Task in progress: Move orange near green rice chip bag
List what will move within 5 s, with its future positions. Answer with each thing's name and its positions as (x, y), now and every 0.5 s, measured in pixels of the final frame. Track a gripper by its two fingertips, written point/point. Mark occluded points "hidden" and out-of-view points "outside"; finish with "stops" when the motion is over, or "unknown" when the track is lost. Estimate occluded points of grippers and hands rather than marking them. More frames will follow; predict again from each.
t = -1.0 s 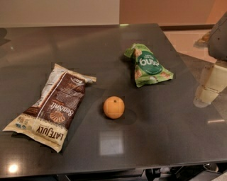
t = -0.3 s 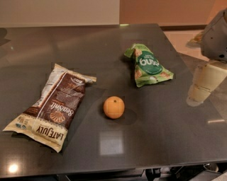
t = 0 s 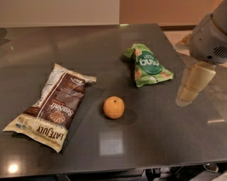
orange: (114, 107) (114, 107) (114, 107) (114, 107) (114, 107) (115, 106) (116, 105) (127, 96) (142, 88) (152, 86) (156, 86)
robot gripper: (181, 103)/(175, 47) (160, 109)/(153, 55) (142, 119)/(133, 66) (129, 126)/(122, 74) (121, 131)/(115, 81) (118, 123)/(115, 87) (115, 115)/(114, 94) (125, 106)/(126, 86) (137, 96)/(140, 80) (147, 94)/(150, 79) (151, 93)/(154, 78)

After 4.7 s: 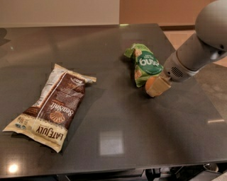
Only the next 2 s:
robot gripper: (150, 94)/(152, 79) (152, 93)/(154, 78) (152, 92)/(155, 78) (152, 93)/(155, 77) (150, 94)/(156, 74)

